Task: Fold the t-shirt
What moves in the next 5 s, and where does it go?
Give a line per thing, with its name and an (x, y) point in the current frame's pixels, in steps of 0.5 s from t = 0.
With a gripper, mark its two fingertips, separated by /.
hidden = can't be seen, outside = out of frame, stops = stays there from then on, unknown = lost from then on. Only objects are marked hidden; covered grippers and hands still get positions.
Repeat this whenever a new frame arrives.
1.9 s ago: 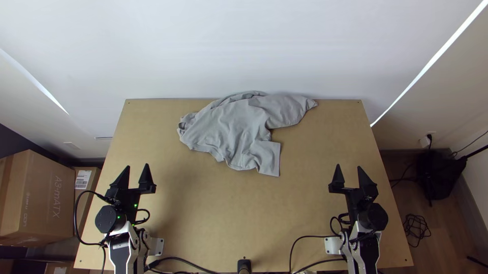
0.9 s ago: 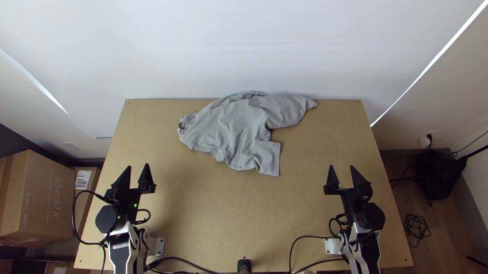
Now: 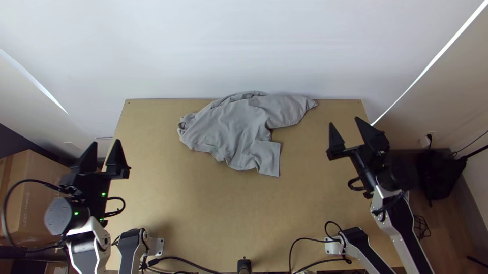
grey t-shirt: (242, 129) (242, 129) (242, 129) (242, 129) (242, 128) (242, 125) (242, 117) (245, 115) (247, 114) (250, 113) (236, 110)
robot's left gripper: (99, 140)/(124, 138) (77, 131)/(107, 129) (91, 139)/(118, 135) (103, 149)/(129, 144) (104, 152)/(129, 146) (132, 156)/(156, 157) (168, 151)/(188, 158) (198, 142)/(216, 150) (217, 140)/(233, 150) (213, 136)/(229, 144) (174, 110)/(196, 115)
robot's right gripper: (327, 120)/(354, 114) (266, 134)/(285, 117) (240, 159)/(255, 144) (233, 172)/(250, 161) (229, 171)/(246, 163) (229, 140)/(248, 135) (245, 107)/(264, 109) (251, 94)/(270, 98) (254, 90)/(272, 94) (261, 93)/(278, 97) (256, 97)/(276, 93)

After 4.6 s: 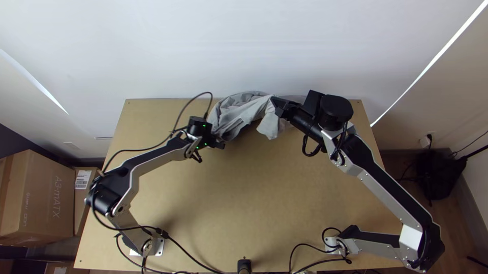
grey t-shirt: (251, 113) (232, 110) (198, 122) (192, 136) (222, 144) (231, 150) (236, 152) stops
robot's left gripper: (207, 133)/(224, 140) (163, 105)/(186, 109) (102, 90)/(102, 90) (82, 78)/(113, 76) (167, 84)/(167, 84) (203, 96)/(203, 96) (207, 93)/(225, 97) (209, 121)/(226, 131) (230, 180)/(242, 198) (236, 202)/(245, 224) (240, 212)/(248, 235)
robot's right gripper: (261, 93)/(278, 97) (253, 94)/(275, 86) (215, 101)/(244, 68) (231, 84)/(261, 60) (277, 99)/(298, 93) (289, 105)/(307, 107) (295, 106)/(311, 111) (295, 106)/(311, 112) (293, 107)/(308, 113) (294, 109)/(308, 116) (294, 112)/(308, 119)

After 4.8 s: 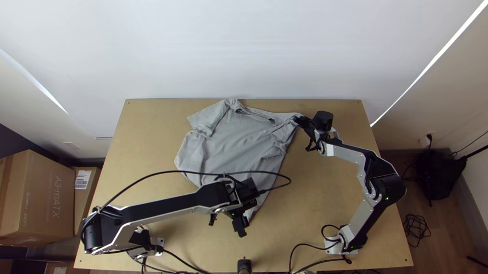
grey t-shirt: (237, 152) (237, 152) (237, 152) (237, 151) (240, 146) (234, 122) (229, 98) (234, 65) (254, 122) (247, 185) (238, 203)
robot's left gripper: (238, 207)/(246, 230) (242, 217)/(249, 240) (241, 218)/(249, 240) (243, 210)/(252, 231) (221, 164)/(238, 176) (190, 110)/(190, 110) (140, 65)/(167, 66) (80, 28)/(113, 23) outside (37, 127)/(66, 125) (142, 144)/(142, 144)
robot's right gripper: (294, 112)/(308, 119) (294, 112)/(308, 120) (293, 116)/(307, 123) (296, 115)/(311, 123) (301, 122)/(317, 129) (305, 95)/(323, 104) (313, 63)/(331, 77) (360, 3)/(383, 14) (480, 58)/outside (407, 122)/(430, 114) (307, 138)/(324, 136)

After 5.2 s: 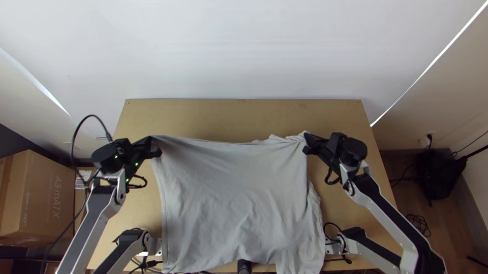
grey t-shirt: (239, 202) (239, 187) (238, 170) (237, 161) stops
robot's left gripper: (152, 137)/(152, 137) (156, 126)/(174, 124) (169, 108)/(171, 108) (161, 92)/(178, 90) (140, 78)/(160, 74) (124, 101)/(146, 97) (117, 107)/(141, 104) (115, 109)/(140, 105) (113, 116)/(138, 112) (136, 160)/(158, 171) (148, 189)/(162, 205)
robot's right gripper: (296, 132)/(313, 132) (286, 117)/(302, 120) (287, 105)/(302, 109) (290, 92)/(305, 96) (305, 92)/(321, 99) (326, 125)/(342, 136) (319, 167)/(335, 177) (304, 189)/(322, 196) (300, 188)/(317, 193) (299, 186)/(316, 190) (299, 186)/(317, 189)

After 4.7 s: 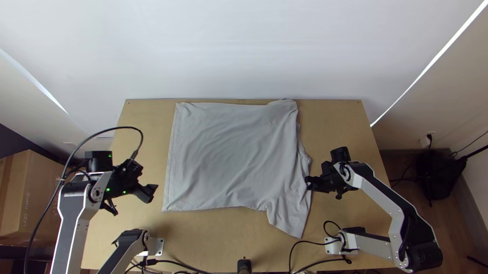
grey t-shirt: (237, 160) (237, 160) (238, 160) (239, 152) (241, 142) (233, 112) (233, 82) (242, 111) (243, 150) (236, 193) (239, 190)
robot's left gripper: (142, 174)/(160, 188) (150, 197)/(163, 212) (159, 202)/(170, 218) (161, 199)/(174, 212) (145, 156)/(166, 164) (128, 103)/(128, 103) (106, 53)/(106, 53) (9, 35)/(47, 26) outside (96, 136)/(123, 132) (134, 134)/(154, 130)
robot's right gripper: (299, 186)/(316, 190) (300, 186)/(317, 190) (300, 186)/(317, 190) (304, 183)/(321, 187) (314, 152)/(331, 156) (335, 91)/(355, 94) (355, 39)/(379, 44) (425, 20)/(452, 27) outside (349, 116)/(367, 121) (308, 128)/(325, 132)

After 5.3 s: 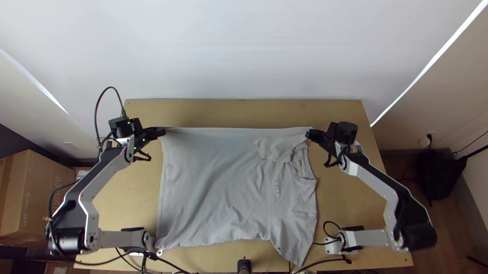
grey t-shirt: (239, 188) (242, 175) (246, 161) (246, 163) (246, 165) stops
robot's left gripper: (155, 129)/(158, 129) (164, 118)/(164, 118) (172, 108)/(172, 108) (172, 109)/(172, 109) (168, 115)/(168, 115) (168, 129)/(168, 129) (162, 139)/(179, 134) (150, 134)/(167, 129) (139, 137)/(158, 133) (136, 139)/(156, 135) (134, 140)/(154, 136)
robot's right gripper: (303, 126)/(319, 131) (299, 112)/(314, 118) (305, 101)/(319, 107) (305, 103)/(319, 110) (307, 104)/(322, 112) (307, 117)/(323, 126) (305, 134)/(320, 142) (328, 128)/(343, 139) (319, 170)/(336, 179) (312, 191)/(329, 199) (304, 203)/(322, 209)

